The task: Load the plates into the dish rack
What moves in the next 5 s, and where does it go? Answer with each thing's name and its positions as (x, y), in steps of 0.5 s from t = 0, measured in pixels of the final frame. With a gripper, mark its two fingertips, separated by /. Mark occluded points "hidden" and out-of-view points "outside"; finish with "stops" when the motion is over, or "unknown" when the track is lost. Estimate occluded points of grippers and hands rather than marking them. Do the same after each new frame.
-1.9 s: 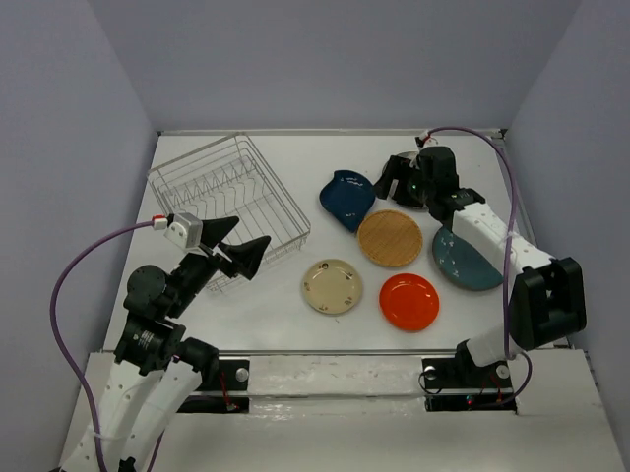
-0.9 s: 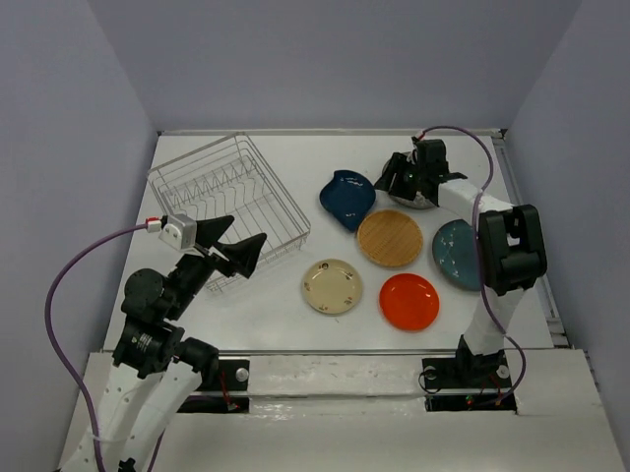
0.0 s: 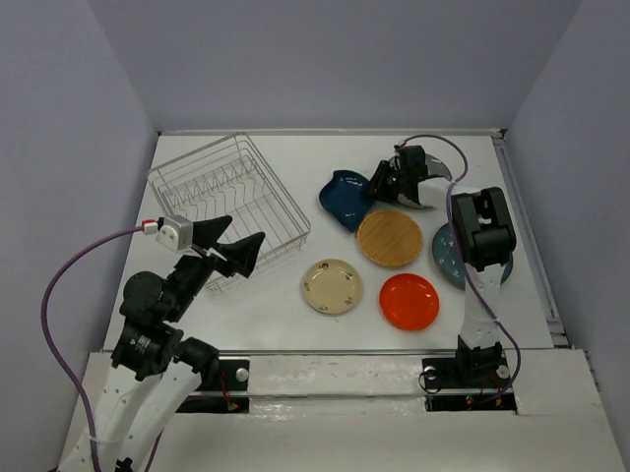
dark blue leaf-shaped dish: (348, 199) (342, 192) (322, 131) hidden (261, 131) (254, 141) (253, 145) (252, 148) (254, 152) (255, 156) (252, 164)
left gripper: (231, 216)/(265, 233) (222, 217)/(256, 231) (195, 220)/(230, 221) (188, 230)/(222, 228) stops
right gripper: (366, 191)/(374, 198) (366, 184)/(370, 189) (342, 116)/(345, 122) (271, 134)/(276, 135) (262, 141)/(268, 141) (256, 152)/(262, 151) (256, 156)/(262, 155) (255, 162)/(261, 160) (256, 167)/(262, 165) (257, 172)/(262, 171) (256, 181)/(264, 178)

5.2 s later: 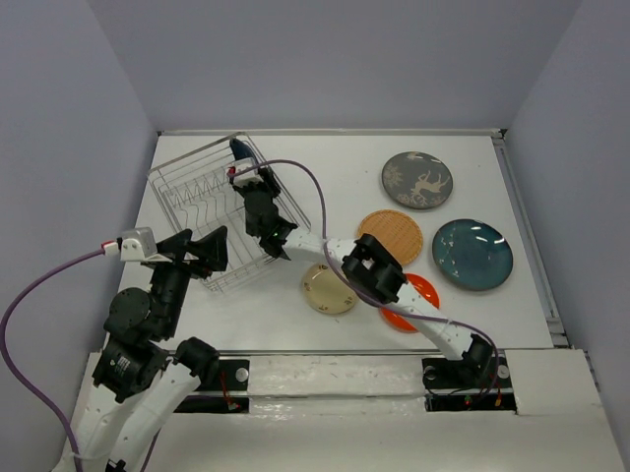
round woven wicker plate: (390, 238) (390, 238) (390, 238) (390, 238) (390, 238) (392, 233) (349, 200) (275, 152) (232, 150) (230, 158) (233, 163)
left gripper: (191, 230)/(226, 227) (190, 229)/(225, 225) (193, 229)/(228, 226) (196, 230)/(231, 229) (197, 230)/(233, 230) (197, 230)/(233, 230) (191, 230)/(227, 228) (181, 231)/(218, 224) (173, 234)/(210, 224) stops
right gripper: (255, 187)/(266, 183) (265, 157)/(274, 184) (386, 234)/(395, 250) (402, 242)/(415, 256) (403, 248)/(416, 260) (407, 245)/(415, 253) (365, 213)/(368, 218) (285, 164)/(288, 170) (233, 170)/(239, 169) (230, 177)/(236, 175) (234, 182)/(240, 180)

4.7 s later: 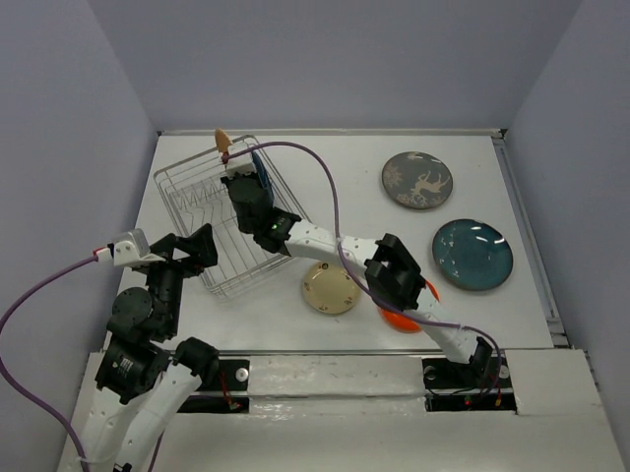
round woven wicker plate: (230, 162) (234, 163) (236, 164) (242, 161) (239, 169) (238, 176) stops
right gripper: (231, 181)/(237, 179) (236, 183)/(242, 181) (238, 184)/(244, 182) (242, 184)/(248, 183) (240, 188)/(246, 186) (248, 192)/(256, 193) (298, 194)/(312, 209) (394, 196)/(407, 212) (445, 186)/(456, 203) (444, 183)/(456, 199) (436, 186)/(444, 195)

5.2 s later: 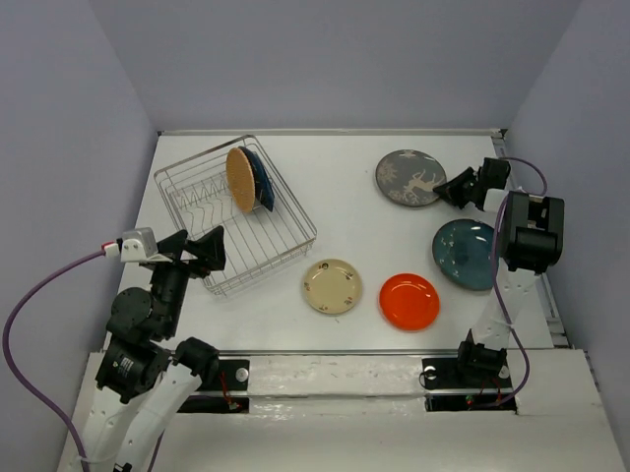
grey plate with deer pattern: (411, 178) (418, 172) (397, 143) (300, 134) (234, 151) (237, 156) (233, 166) (227, 178) stops
left gripper: (186, 230)/(222, 226) (187, 230)/(223, 225) (186, 228)/(223, 223) (179, 228)/(215, 220) (170, 230)/(207, 221) (168, 231)/(205, 221) (167, 231)/(204, 222) (167, 231)/(204, 222) (167, 231)/(204, 221) (174, 230)/(210, 223) (178, 232)/(214, 229)
right gripper: (433, 189)/(438, 194) (441, 181)/(445, 186) (424, 153)/(428, 159) (333, 134)/(337, 141) (258, 143)/(260, 150) (242, 160)/(248, 160) (233, 174)/(240, 173) (225, 189)/(233, 186) (224, 187)/(242, 191) (376, 206)/(389, 225) (464, 252)/(473, 269)

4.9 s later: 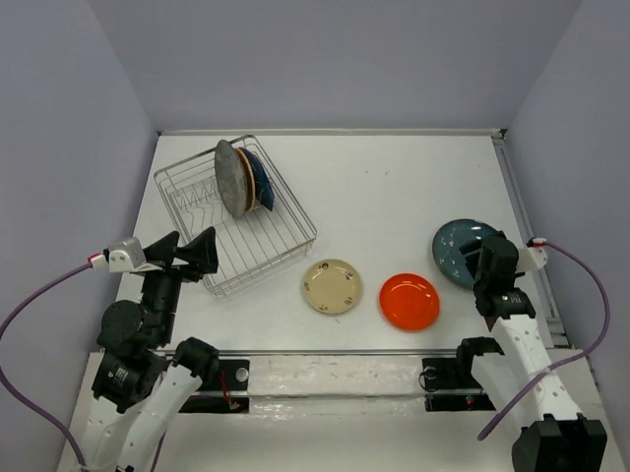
large teal plate: (472, 255) (472, 255) (472, 255) (468, 243) (466, 243) (435, 199) (314, 156) (228, 145) (215, 156) (217, 165) (218, 170)
left gripper: (177, 231)/(214, 227) (181, 236)/(216, 237) (181, 238)/(215, 239) (180, 238)/(214, 238) (182, 235)/(216, 234) (183, 231)/(219, 227) (170, 232)/(206, 222) (157, 238)/(187, 223) stops
right gripper: (461, 249)/(470, 266) (480, 265)/(486, 277) (479, 268)/(483, 280) (476, 266)/(479, 274) (478, 265)/(480, 272) (457, 217)/(459, 225) (344, 160)/(347, 168) (250, 145)/(254, 152) (221, 165)/(227, 166) (219, 180)/(225, 178) (219, 185)/(227, 184)

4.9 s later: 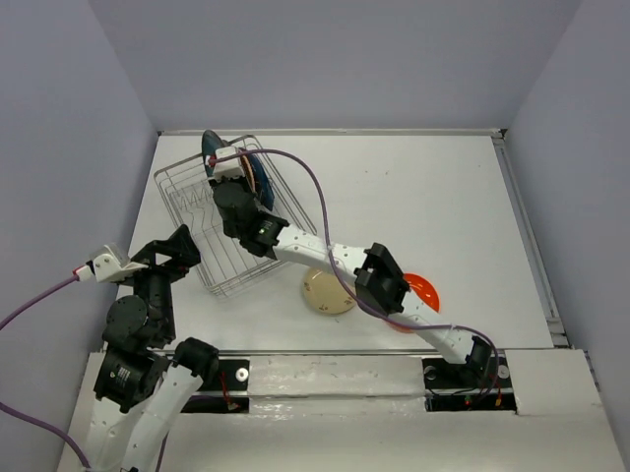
large teal plate: (219, 169) (214, 181) stops
small cream plate: (332, 286) (332, 286) (332, 286) (332, 286) (330, 287) (326, 259) (234, 196) (201, 177) (203, 187) (203, 194) (206, 206)
left gripper: (155, 241)/(185, 225) (156, 240)/(188, 224) (161, 235)/(197, 223) (166, 233)/(202, 221) (167, 233)/(204, 221) (163, 235)/(200, 223) (131, 249)/(165, 229) (112, 260)/(150, 233) (108, 262)/(146, 234) (113, 255)/(146, 231) (113, 253)/(145, 229)
right gripper: (219, 185)/(225, 183) (220, 190)/(235, 193) (314, 259)/(329, 274) (355, 282)/(366, 292) (355, 283)/(361, 289) (351, 252)/(356, 258) (258, 186)/(261, 193) (210, 185)/(215, 185) (205, 204)/(211, 201) (205, 211)/(212, 208) (202, 229)/(219, 226)

